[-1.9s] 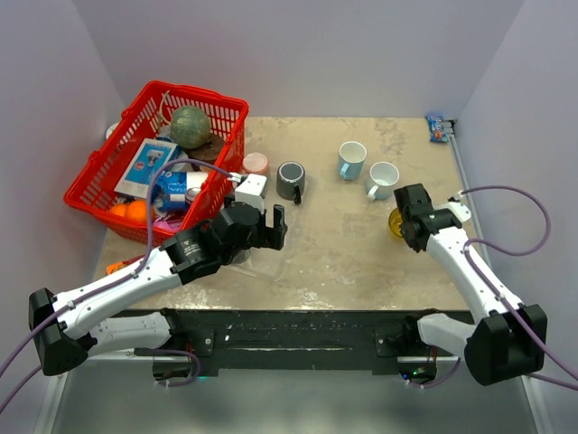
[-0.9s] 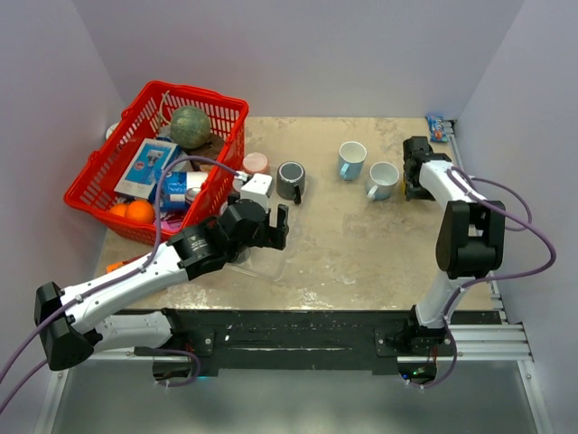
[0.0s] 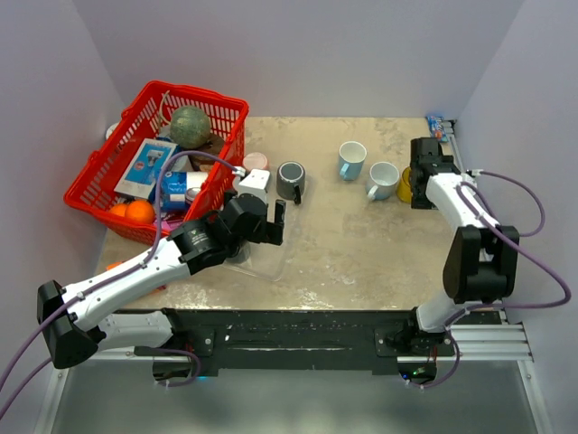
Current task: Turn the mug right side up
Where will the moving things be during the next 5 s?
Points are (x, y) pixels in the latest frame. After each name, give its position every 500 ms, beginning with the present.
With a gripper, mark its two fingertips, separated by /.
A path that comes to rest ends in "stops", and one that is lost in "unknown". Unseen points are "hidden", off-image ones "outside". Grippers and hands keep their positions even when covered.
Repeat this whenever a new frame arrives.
dark gray patterned mug: (291, 181) hidden hidden hidden hidden hidden hidden (303, 180) (331, 165) (342, 162) (342, 158)
robot's left gripper: (250, 217)/(282, 224) (271, 207)/(303, 213) (290, 194)/(313, 194) (287, 192)/(303, 191) (289, 193)/(298, 192) (285, 192)/(295, 191) (285, 193)/(289, 193) (300, 191)/(303, 191) (325, 181)/(326, 182) (333, 187)/(334, 188) (333, 182)/(334, 184)
robot's right gripper: (423, 170)/(423, 201) (398, 188)/(417, 213) (382, 207)/(405, 225) (380, 217)/(404, 234) (379, 221)/(403, 237) (380, 222)/(403, 238) (377, 223)/(401, 238) (352, 229)/(365, 240) (338, 219)/(345, 213) (331, 194)/(336, 189) (333, 187)/(334, 186)

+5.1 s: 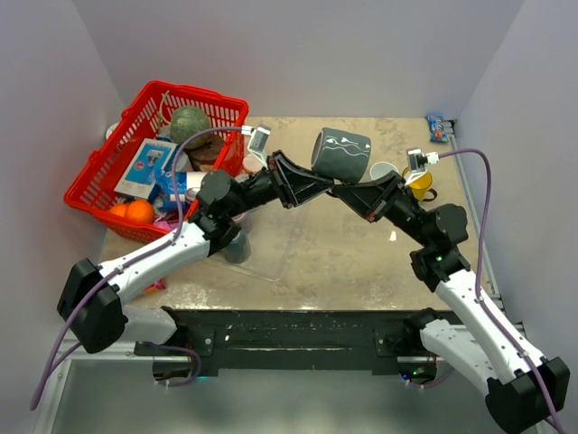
dark gray patterned mug: (341, 156) (343, 164) (361, 198) (385, 222) hidden hidden hidden (445, 222) stops
blue-gray faceted mug: (235, 244) (235, 244) (235, 244) (235, 244) (235, 244) (235, 244) (235, 244) (235, 244) (235, 244) (239, 244) (253, 241)
robot's left gripper: (334, 182)/(334, 184) (331, 190)/(342, 202) (285, 210)/(311, 212) (276, 213)/(303, 215) (269, 209)/(296, 212) (253, 216)/(281, 220) (240, 220)/(270, 223) (217, 232)/(249, 232) (217, 240)/(248, 240) (224, 242)/(250, 241) (245, 238)/(268, 236)
robot's right gripper: (333, 187)/(334, 187) (338, 192)/(339, 193) (358, 224)/(361, 225) (390, 240)/(394, 241) (415, 239)/(419, 240) (430, 238)/(436, 241) (422, 227)/(447, 242) (423, 194)/(448, 212) (403, 196)/(428, 210) stops

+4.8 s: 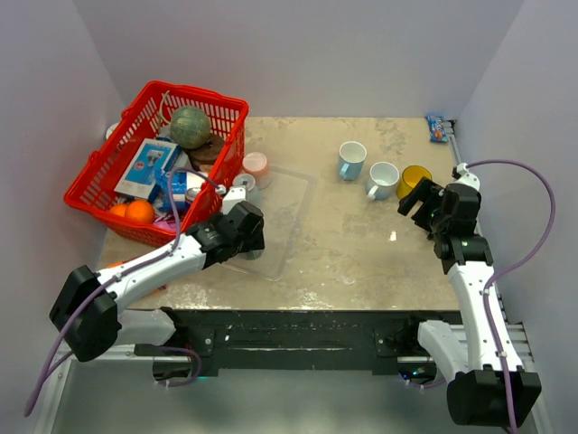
blue-gray faceted mug: (249, 241) (260, 239) (265, 237) (265, 237) (266, 238) (270, 241) (270, 241) (270, 241) (270, 241) (272, 240) (286, 222)
robot's left gripper: (235, 241)/(259, 239) (248, 240)/(274, 240) (227, 232)/(253, 230) (222, 228)/(240, 224) (235, 234)/(240, 233) (248, 248)/(252, 248) (242, 254)/(252, 254) (251, 256)/(267, 261) (254, 249)/(266, 254) (259, 250)/(261, 251) (272, 235)/(275, 236)
robot's right gripper: (402, 201)/(427, 214) (402, 202)/(427, 215) (402, 203)/(428, 216) (402, 206)/(427, 219) (402, 206)/(427, 219) (399, 210)/(424, 222) (399, 211)/(423, 224) (399, 212)/(423, 225) (396, 213)/(421, 225) (384, 213)/(406, 224) (353, 223)/(368, 227)

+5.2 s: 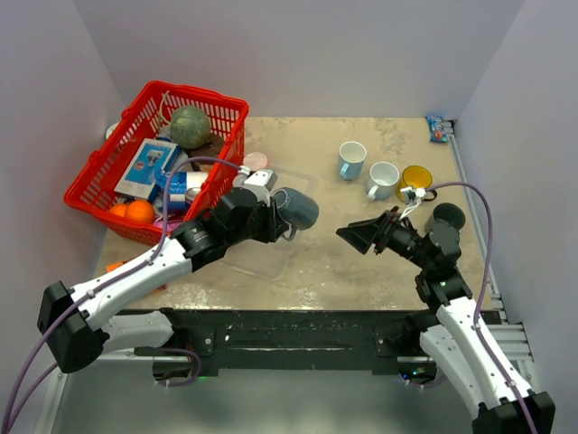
blue-gray faceted mug: (295, 210) (320, 190) (321, 185) (323, 181) (361, 187) (406, 209) (407, 211) hidden hidden (407, 212) (407, 212)
robot's left gripper: (284, 225)/(287, 226) (312, 209)/(314, 209) (315, 205)/(316, 206) (309, 204)/(318, 212) (278, 211)/(302, 221) (270, 215)/(297, 224) (265, 219)/(292, 228) (266, 221)/(292, 230) (257, 220)/(285, 228) (228, 217)/(259, 228) (213, 216)/(242, 225)
robot's right gripper: (337, 230)/(348, 225) (304, 232)/(313, 222) (313, 212)/(317, 206) (318, 208)/(319, 207) (356, 213)/(360, 214) (400, 228)/(404, 229) (397, 230)/(401, 232) (400, 230)/(404, 232) (393, 225)/(416, 232) (397, 206)/(429, 219) (395, 205)/(428, 218)

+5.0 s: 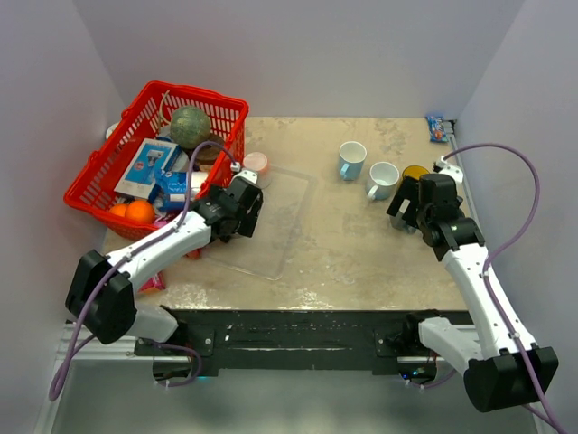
lilac patterned mug: hidden hidden hidden (238, 220) (245, 224) (268, 205) (299, 187) (306, 186) (302, 183) (298, 180) (299, 177)
robot's left gripper: (214, 216)/(242, 225) (220, 227)/(238, 234) (227, 232)/(236, 235) (230, 234)/(240, 236) (233, 237)/(237, 237) (254, 225)/(257, 226) (291, 207)/(293, 208) (300, 208)/(301, 210) (299, 207)/(300, 209) stops
robot's right gripper: (395, 205)/(427, 218) (395, 207)/(427, 220) (394, 208)/(426, 221) (392, 208)/(424, 221) (387, 208)/(418, 220) (343, 230)/(359, 233) (318, 237)/(326, 223) (300, 220)/(309, 206) (305, 210)/(310, 200) (306, 204)/(308, 201) (306, 201)/(306, 200)

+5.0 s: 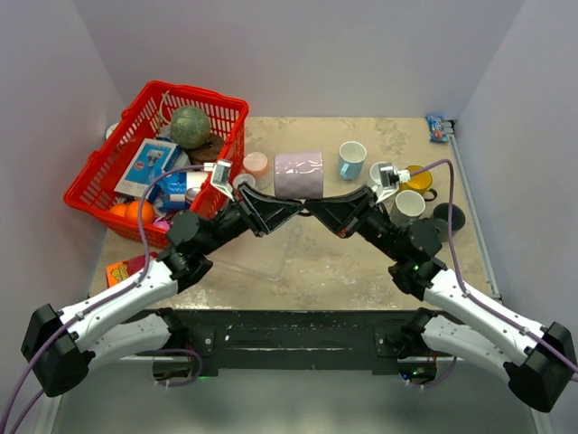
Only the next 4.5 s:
lilac patterned mug: (299, 177) (321, 184) (348, 199) (362, 211) (370, 216) stops
robot's left gripper: (302, 204)/(303, 206) (299, 210)/(311, 225) (261, 208)/(286, 219) (233, 212)/(263, 220) (231, 220)/(260, 228) (233, 222)/(263, 230) (229, 218)/(261, 225) (227, 203)/(254, 220) (228, 192)/(250, 212) (233, 187)/(251, 203)
robot's right gripper: (306, 201)/(306, 200) (322, 203)/(323, 203) (352, 217)/(356, 217) (364, 228)/(368, 229) (370, 230)/(374, 231) (365, 225)/(380, 227) (355, 213)/(387, 217) (359, 211)/(392, 215) (358, 205)/(392, 209) (357, 206)/(390, 210)

